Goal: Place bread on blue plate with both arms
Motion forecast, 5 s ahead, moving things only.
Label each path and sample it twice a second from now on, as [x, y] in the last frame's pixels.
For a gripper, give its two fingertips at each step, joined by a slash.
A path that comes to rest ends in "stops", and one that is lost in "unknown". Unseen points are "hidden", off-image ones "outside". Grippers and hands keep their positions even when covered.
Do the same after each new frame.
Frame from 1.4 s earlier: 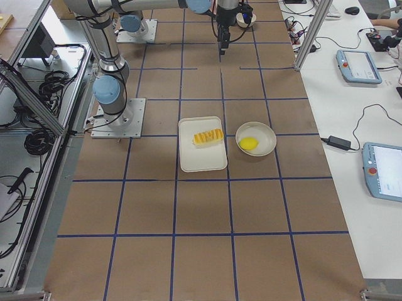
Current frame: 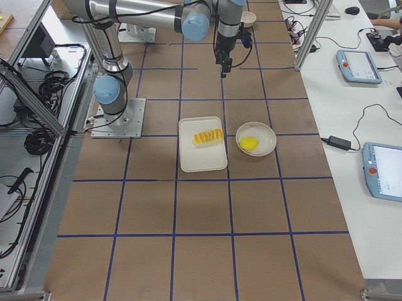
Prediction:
ridged yellow bread: [208, 137] [208, 137] [208, 137] [208, 137] [208, 137] [208, 137] [208, 137] [210, 132] [219, 109] [223, 77] [226, 45]
right gripper: [224, 78]/[223, 72] [215, 102]/[214, 97] [206, 127]/[205, 121] [205, 137]/[204, 130] [207, 141]/[206, 134] [208, 143]/[207, 135] [208, 142]/[207, 135] [210, 135]/[209, 130] [218, 112]/[217, 107] [221, 80]/[221, 75] [224, 48]/[224, 43]

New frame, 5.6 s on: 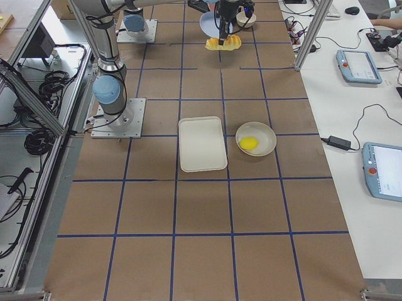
ridged yellow bread: [223, 43] [224, 44] [226, 44] [224, 42] [220, 39] [225, 47] [230, 56] [229, 61] [226, 65] [223, 69] [222, 70]
blue plate: [215, 24] [217, 43] [218, 61] [218, 66] stops
right gripper: [221, 46]/[221, 41] [222, 46]/[222, 41] [224, 46]/[224, 41] [222, 44]/[222, 39] [219, 41]/[219, 36] [223, 50]/[223, 45] [228, 58]/[227, 54] [228, 62]/[226, 58] [225, 65]/[223, 61] [223, 67]/[220, 63] [229, 64]/[227, 60]
left gripper: [215, 14]/[215, 12] [217, 25]/[217, 22] [219, 35]/[219, 32] outside outside outside outside outside outside outside outside

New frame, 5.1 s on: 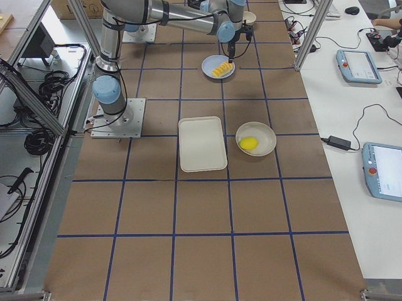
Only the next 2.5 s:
right gripper: [231, 63]/[230, 59] [229, 60]/[228, 55] [226, 56]/[226, 51] [223, 53]/[223, 48] [219, 53]/[219, 48] [215, 53]/[215, 48]

